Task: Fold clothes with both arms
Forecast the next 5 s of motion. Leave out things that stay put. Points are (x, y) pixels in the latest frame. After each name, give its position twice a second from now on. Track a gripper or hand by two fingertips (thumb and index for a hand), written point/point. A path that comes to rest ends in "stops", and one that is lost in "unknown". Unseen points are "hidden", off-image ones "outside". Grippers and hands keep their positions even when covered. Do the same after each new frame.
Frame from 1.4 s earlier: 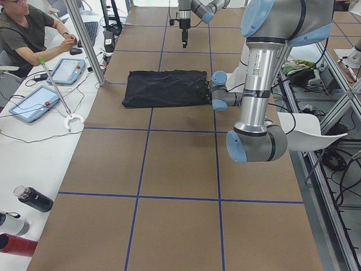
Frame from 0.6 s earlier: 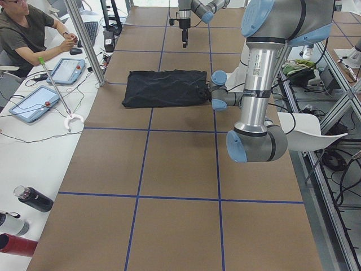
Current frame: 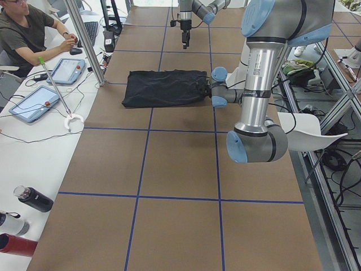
robot's right gripper: (187, 49)/(189, 47) (195, 63)/(198, 59) (198, 72)/(201, 67) (199, 74)/(203, 69) (201, 75)/(204, 69) (201, 75)/(205, 70) (201, 75)/(205, 70) (202, 75)/(205, 70) (202, 76)/(206, 70) (202, 76)/(205, 71) (203, 75)/(203, 73)

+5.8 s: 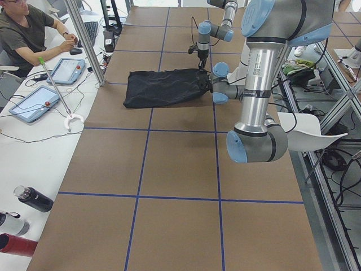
black shirt: (165, 88) (175, 85) (185, 85) (190, 84) (190, 85) (187, 85) (183, 85) (182, 85) (180, 85) (178, 85) (177, 86)
robot's left gripper: (210, 89)/(209, 88) (213, 88)/(212, 87) (224, 85)/(224, 85) (239, 77)/(239, 77) (235, 76)/(235, 76) (217, 69)/(217, 69) (194, 72)/(194, 71) (180, 78)/(180, 77) (171, 82)/(171, 81) (168, 83)/(168, 83) (166, 84)/(166, 84)
robot's right gripper: (204, 72)/(204, 72) (213, 66)/(213, 66) (225, 62)/(225, 62) (232, 60)/(232, 60) (224, 59)/(224, 59) (209, 54)/(210, 54) (196, 53)/(196, 53) (184, 56)/(185, 56) (176, 59)/(176, 59) (172, 58)/(172, 57) (169, 59)/(170, 59)

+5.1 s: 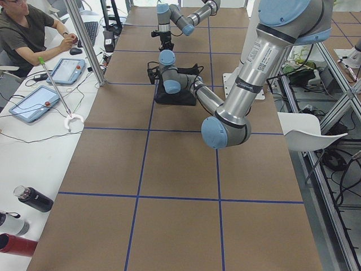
robot's left gripper: (166, 84)/(166, 83) (162, 87)/(158, 75) (160, 87)/(156, 74) (160, 87)/(156, 74) (160, 94)/(156, 81) (159, 100)/(156, 86) stops
robot's right gripper: (169, 60)/(170, 59) (161, 57)/(168, 54) (161, 55)/(169, 54) (174, 63)/(179, 61) (187, 70)/(187, 65) (195, 77)/(191, 70) (195, 81)/(189, 73) (195, 82)/(190, 76) (197, 83)/(193, 78) (197, 83)/(194, 79) (196, 81)/(196, 81)

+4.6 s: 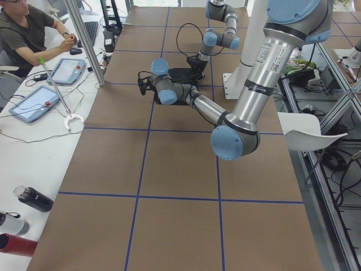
robot's left gripper: (159, 102)/(156, 88) (159, 102)/(156, 88) (159, 101)/(155, 88) (159, 100)/(156, 87) (159, 99)/(156, 86) (159, 99)/(156, 86) (159, 99)/(155, 85) (158, 99)/(154, 86) (149, 104)/(148, 91) (134, 120)/(139, 105) (125, 143)/(132, 128)
robot's right gripper: (197, 82)/(194, 79) (196, 80)/(196, 80) (193, 74)/(193, 74) (183, 67)/(183, 67) (174, 63)/(173, 63) (170, 63)/(170, 63) (167, 61)/(166, 57) (168, 59)/(165, 51) (166, 41)/(165, 34) (168, 22)/(167, 16) (172, 11)/(171, 6)

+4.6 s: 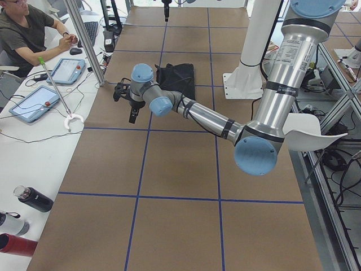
robot's left gripper: (131, 125)/(136, 111) (123, 148)/(130, 133) (116, 165)/(125, 148) (114, 184)/(125, 166) (120, 184)/(131, 167) (132, 190)/(143, 173) (145, 193)/(153, 174) stops
robot's right gripper: (169, 18)/(168, 13) (173, 10)/(172, 5) (177, 8)/(178, 3) (181, 6)/(182, 1) (182, 6)/(183, 2) (182, 6)/(183, 2) (183, 7)/(184, 3) (183, 7)/(184, 4) (182, 4)/(182, 0) stops

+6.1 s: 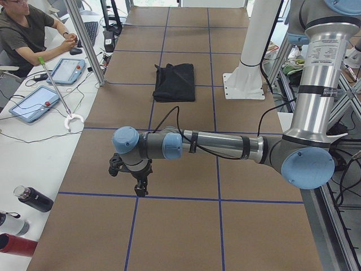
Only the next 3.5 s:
hand on the left: (72, 39)/(76, 41) (72, 39)/(76, 41) (72, 38)/(76, 41) (72, 39)/(76, 41) (72, 39)/(76, 42) (66, 40)/(70, 42) (51, 39)/(55, 42) (37, 38)/(40, 41)
hand on the right: (71, 38)/(76, 43) (71, 38)/(76, 43) (71, 38)/(77, 42) (71, 38)/(77, 42) (71, 38)/(77, 43) (69, 39)/(74, 43) (62, 40)/(66, 44) (56, 41)/(59, 45)

